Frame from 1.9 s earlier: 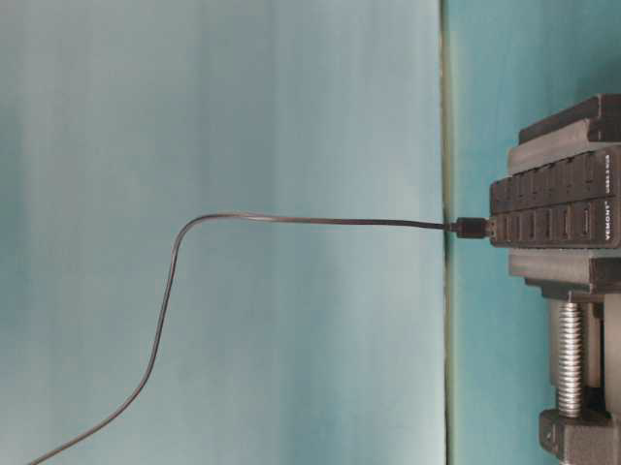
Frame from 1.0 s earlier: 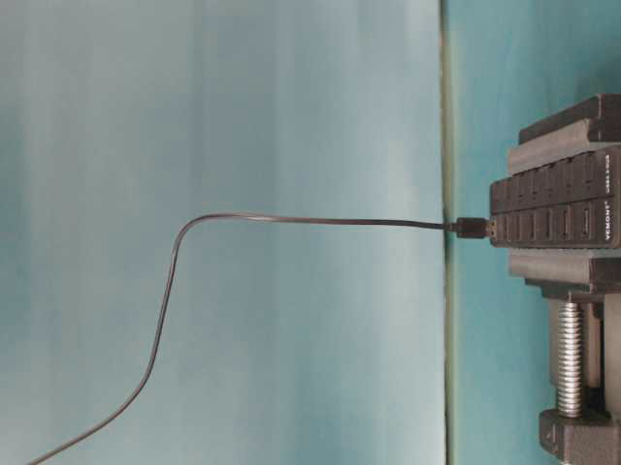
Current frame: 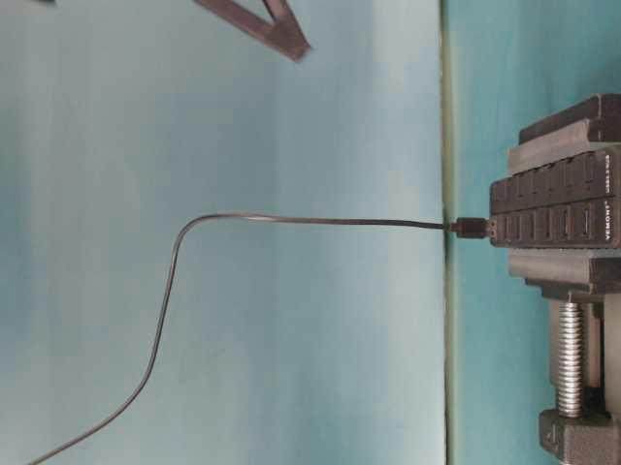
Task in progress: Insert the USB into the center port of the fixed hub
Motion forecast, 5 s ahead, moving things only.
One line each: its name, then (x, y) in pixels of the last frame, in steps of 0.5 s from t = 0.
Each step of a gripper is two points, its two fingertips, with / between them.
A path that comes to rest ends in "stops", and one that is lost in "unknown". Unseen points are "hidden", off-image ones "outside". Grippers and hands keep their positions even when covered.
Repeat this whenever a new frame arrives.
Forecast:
black robot gripper: (305, 54)/(303, 54) (353, 114)/(351, 114) (396, 166)/(391, 165) (414, 184)/(401, 184) (432, 203)/(410, 204) (458, 218)/(425, 215) (476, 229)/(439, 226) (481, 232)/(445, 230) (474, 233)/(449, 231) (464, 235)/(452, 232) (458, 237)/(454, 234)

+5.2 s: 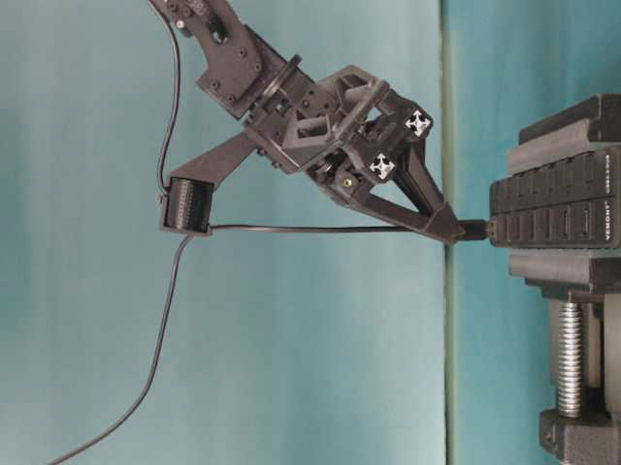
black USB plug: (475, 230) (466, 232) (444, 233) (432, 235) (432, 237) (418, 239) (418, 236) (441, 230) (465, 229) (484, 229) (492, 229)
black robot gripper: (458, 238)/(454, 235) (448, 242)/(445, 239) (426, 243)/(424, 240) (413, 245)/(411, 242) (413, 247)/(411, 244) (396, 249)/(396, 246) (396, 245)/(396, 242) (418, 240)/(416, 237) (443, 238)/(441, 236) (462, 239)/(459, 236) (470, 239)/(466, 236)

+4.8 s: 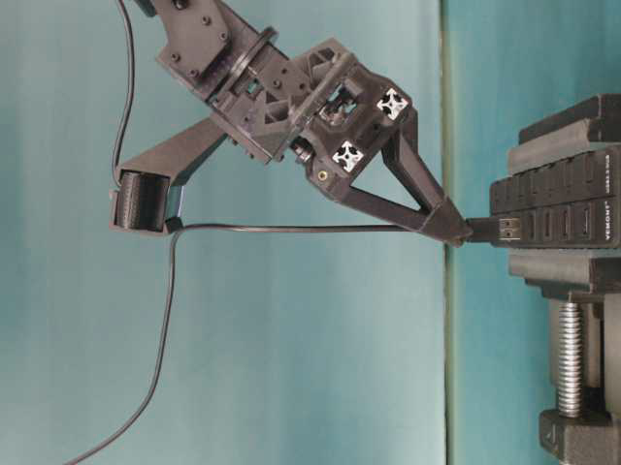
black USB plug: (487, 230) (500, 229) (501, 230) (502, 230) (502, 229) (505, 228) (508, 227) (511, 227) stops
black robot gripper: (465, 239)/(462, 236) (478, 239)/(475, 236) (479, 240)/(475, 236) (480, 239)/(476, 235) (481, 236)/(477, 233) (485, 236)/(481, 233) (488, 236)/(484, 233) (491, 236)/(487, 233) stops

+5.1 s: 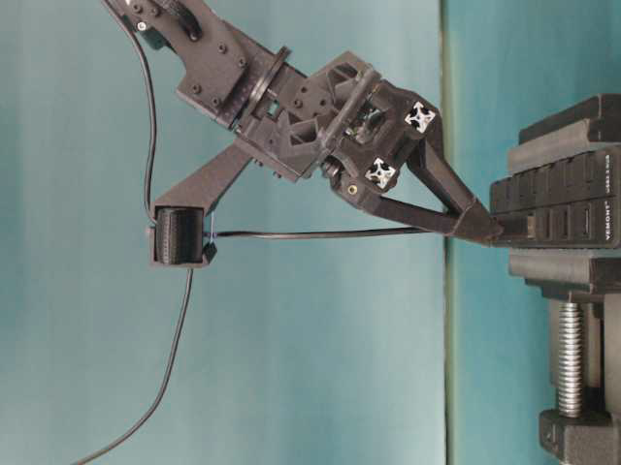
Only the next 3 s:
black robot gripper: (496, 238)/(492, 235) (501, 236)/(498, 233) (503, 235)/(499, 232) (507, 236)/(497, 233) (520, 238)/(490, 233) (523, 236)/(487, 231) (527, 234)/(484, 228)

